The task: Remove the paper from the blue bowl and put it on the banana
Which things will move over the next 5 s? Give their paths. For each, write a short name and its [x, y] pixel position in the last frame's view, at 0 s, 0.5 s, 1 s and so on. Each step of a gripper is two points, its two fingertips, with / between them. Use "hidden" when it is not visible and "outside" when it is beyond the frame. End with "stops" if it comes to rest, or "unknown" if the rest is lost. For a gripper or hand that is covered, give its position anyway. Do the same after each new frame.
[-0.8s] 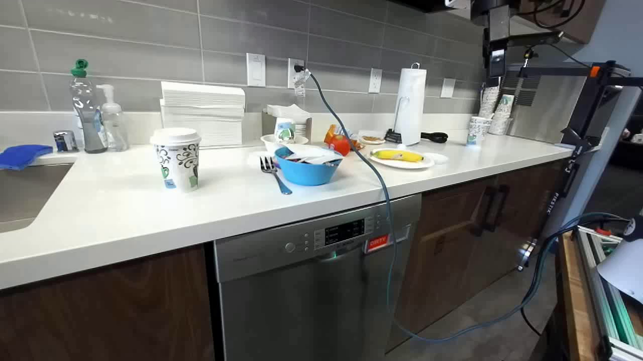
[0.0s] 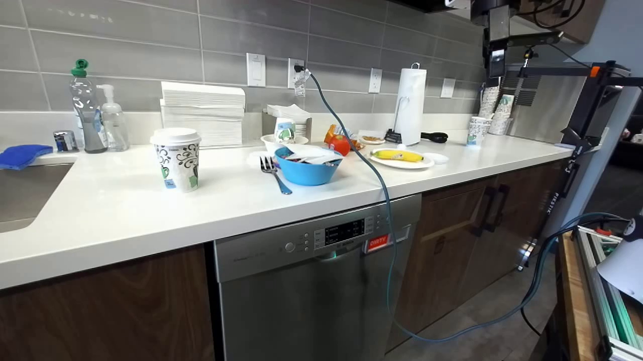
gripper: [492, 87]/[497, 78] [490, 87]/[494, 78] [448, 94]/[440, 86] [397, 104]/[377, 94] [359, 121]/[333, 111] [349, 142]/[322, 134] [344, 147]/[316, 137] [340, 149]/[314, 140] [337, 154]/[315, 146] [335, 159]/[317, 154] [322, 154]/[321, 153]

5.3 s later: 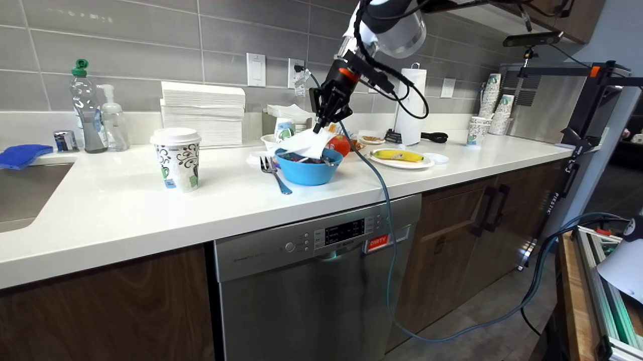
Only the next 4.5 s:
white paper napkin: [307, 143] [325, 108] [339, 119] [353, 128] [368, 132] [382, 144] [393, 152] stops
gripper: [317, 135]/[317, 134] [333, 97]/[332, 96] [357, 125]/[357, 125] [364, 131]/[363, 131] [373, 123]/[373, 123] [389, 138]/[389, 137] [403, 152]/[402, 152] [409, 162]/[408, 161] [419, 134]/[402, 129] [442, 106]/[411, 103]

